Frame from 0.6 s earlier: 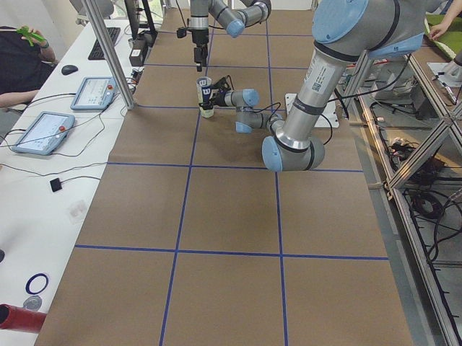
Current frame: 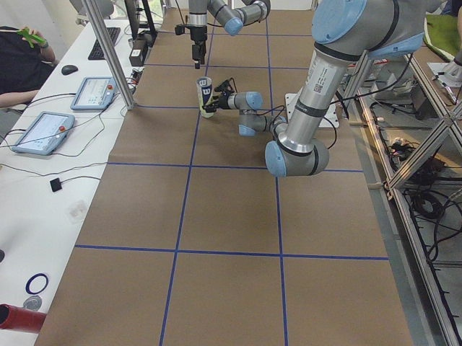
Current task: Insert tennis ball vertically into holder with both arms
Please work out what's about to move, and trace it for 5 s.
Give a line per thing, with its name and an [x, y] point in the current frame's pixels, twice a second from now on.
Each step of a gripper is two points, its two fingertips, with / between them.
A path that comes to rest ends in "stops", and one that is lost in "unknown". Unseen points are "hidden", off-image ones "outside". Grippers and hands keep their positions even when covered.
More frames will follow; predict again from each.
robot's left gripper: [203, 107]/[213, 98] [213, 109]/[223, 100] [225, 109]/[236, 100] [219, 109]/[230, 99] [178, 136]/[189, 124] [152, 181]/[168, 165] [138, 217]/[153, 197] [138, 235]/[153, 212] [164, 256]/[177, 231] [165, 255]/[178, 230] [165, 242]/[174, 217]
robot's right gripper: [198, 70]/[202, 66] [196, 69]/[201, 65] [192, 63]/[197, 59] [186, 52]/[190, 48] [186, 37]/[186, 31] [194, 30]/[193, 24] [203, 30]/[202, 24] [211, 23]/[211, 18] [220, 17]/[222, 11] [229, 11]/[231, 6] [228, 8]/[230, 3]

